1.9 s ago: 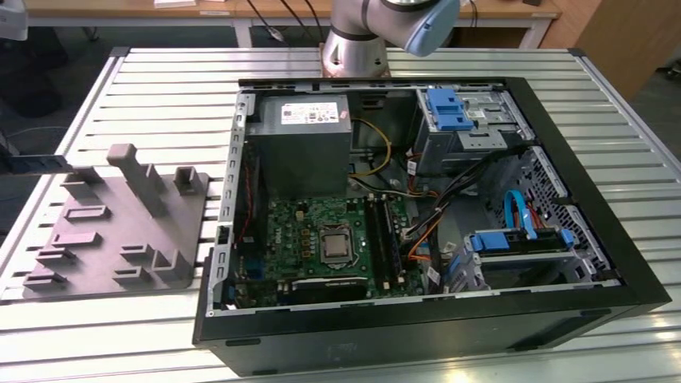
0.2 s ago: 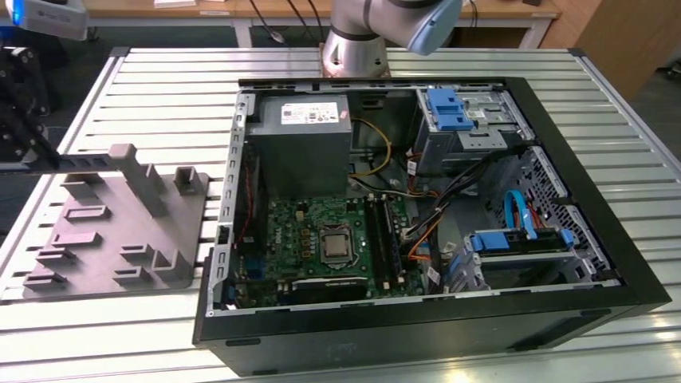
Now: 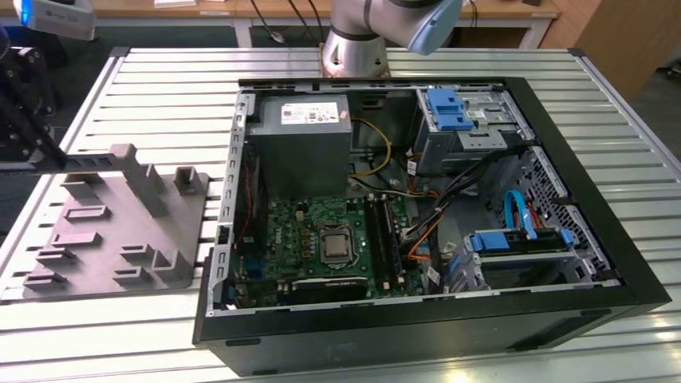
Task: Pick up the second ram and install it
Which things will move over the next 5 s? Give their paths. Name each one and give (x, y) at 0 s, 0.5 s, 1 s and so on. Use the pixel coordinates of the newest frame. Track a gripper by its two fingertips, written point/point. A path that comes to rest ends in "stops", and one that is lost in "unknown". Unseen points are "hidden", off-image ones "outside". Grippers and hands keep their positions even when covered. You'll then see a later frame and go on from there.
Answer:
blue RAM stick: (51, 164) (64, 164) (78, 163) (93, 163) (107, 162) (121, 162) (135, 161) (150, 161) (164, 161) (177, 160) (190, 160)
gripper: (55, 177)/(54, 180) (68, 176)/(67, 179) (81, 175)/(80, 179) (97, 174)/(96, 177) (113, 173)/(112, 176) (127, 172)/(126, 175) (140, 172)/(139, 175) (159, 170)/(158, 173) (171, 169)/(171, 172) (184, 168)/(184, 172) (197, 168)/(197, 171)

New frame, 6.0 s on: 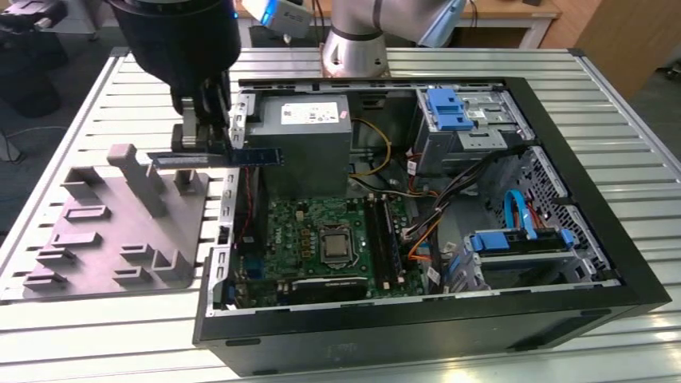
blue RAM stick: (215, 159) (228, 158) (240, 157) (252, 157) (265, 157) (276, 156) (287, 156) (298, 156) (309, 155) (320, 155) (332, 154)
gripper: (224, 166)/(223, 169) (236, 165)/(236, 168) (248, 164)/(248, 167) (261, 163)/(261, 166) (273, 163)/(273, 165) (284, 162)/(284, 165) (296, 161)/(296, 164) (308, 160)/(308, 163) (319, 159)/(319, 162) (331, 159)/(331, 162) (342, 158)/(343, 161)

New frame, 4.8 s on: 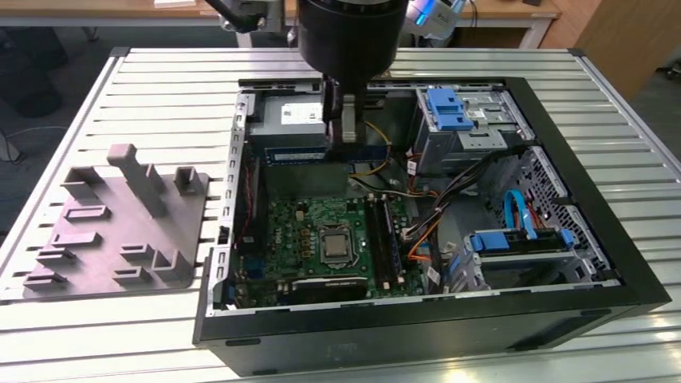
blue RAM stick: (327, 154) (339, 154) (350, 153) (362, 153) (374, 153) (385, 152) (388, 152) (387, 155) (384, 161) (382, 170) (381, 175)
gripper: (338, 158)/(338, 161) (349, 157)/(349, 160) (360, 157)/(361, 160) (372, 156)/(372, 159) (384, 155)/(385, 158) (396, 155)/(396, 158) (396, 154)/(397, 157) (394, 157)/(395, 160) (393, 164)/(393, 167) (392, 174)/(393, 177) (392, 180)/(392, 182)

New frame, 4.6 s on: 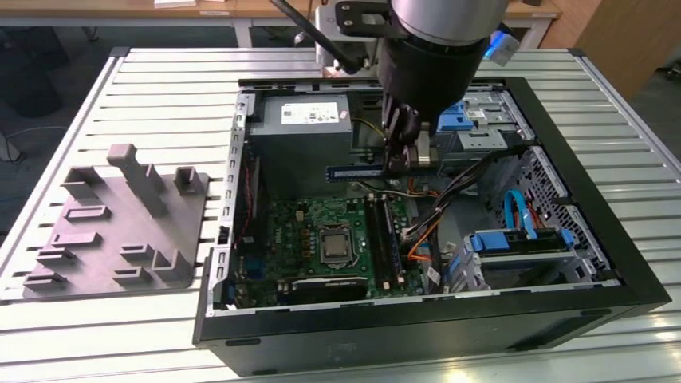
blue RAM stick: (382, 171) (381, 175) (380, 180) (380, 184) (379, 188) (379, 190) (379, 193) stops
gripper: (392, 175)/(393, 178) (391, 181)/(392, 183) (391, 185)/(391, 188) (390, 188)/(391, 191) (390, 191)/(390, 194) (389, 193)/(390, 196) (389, 197)/(389, 199) stops

